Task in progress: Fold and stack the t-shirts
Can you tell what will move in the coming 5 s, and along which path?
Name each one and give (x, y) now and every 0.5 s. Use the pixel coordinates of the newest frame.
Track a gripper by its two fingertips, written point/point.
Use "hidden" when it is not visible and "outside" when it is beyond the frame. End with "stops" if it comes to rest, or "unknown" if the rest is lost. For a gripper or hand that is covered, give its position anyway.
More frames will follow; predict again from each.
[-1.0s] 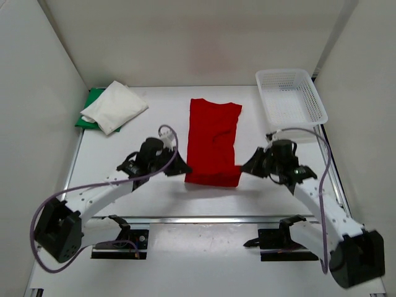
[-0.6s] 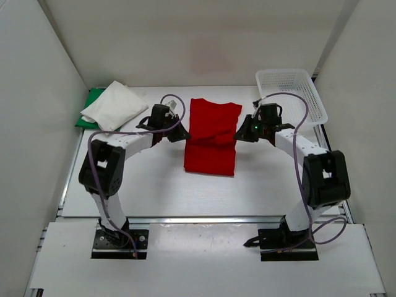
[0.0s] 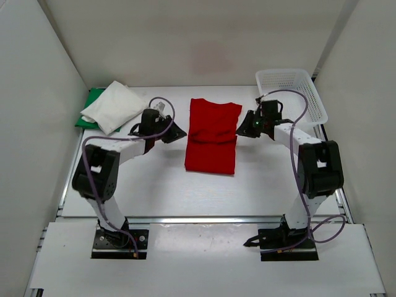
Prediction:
red t-shirt: (212, 137) (212, 137) (212, 137) (212, 137) (212, 138) (210, 144) (208, 150) (208, 150) (209, 149) (209, 147) (207, 153)
robot's left gripper: (184, 136)/(187, 134) (190, 166)/(193, 165) (189, 167)/(192, 166) (180, 165)/(183, 164) (176, 170)/(187, 166) (187, 168)/(187, 168) (181, 193)/(181, 193) (184, 141)/(184, 141) (184, 129)/(186, 128) (192, 127)/(195, 126) (186, 166)/(188, 165)
robot's right gripper: (236, 133)/(237, 133) (208, 152)/(208, 152) (214, 120)/(214, 120) (228, 165)/(228, 165) (232, 169)/(237, 171) (227, 174)/(227, 174) (222, 202)/(222, 202) (232, 148)/(232, 148) (233, 132)/(234, 132) (228, 144)/(228, 144) (232, 167)/(232, 167)

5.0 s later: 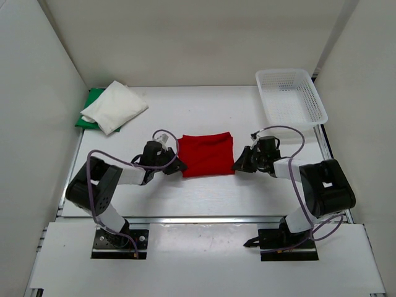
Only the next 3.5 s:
red t-shirt: (207, 155) (206, 153) (206, 152) (206, 151) (208, 151) (202, 123) (170, 105) (131, 104)
robot's left gripper: (185, 166)/(187, 166) (197, 137)/(199, 136) (183, 141)/(185, 140) (171, 142)/(183, 135) (184, 148)/(194, 144) (201, 115)/(201, 115) (106, 95)/(111, 80) (108, 129)/(115, 113)
robot's right gripper: (232, 167)/(232, 167) (221, 140)/(221, 140) (223, 134)/(223, 134) (221, 123)/(227, 127) (221, 143)/(229, 145) (230, 153)/(236, 156) (227, 156)/(233, 158) (218, 168)/(228, 170)

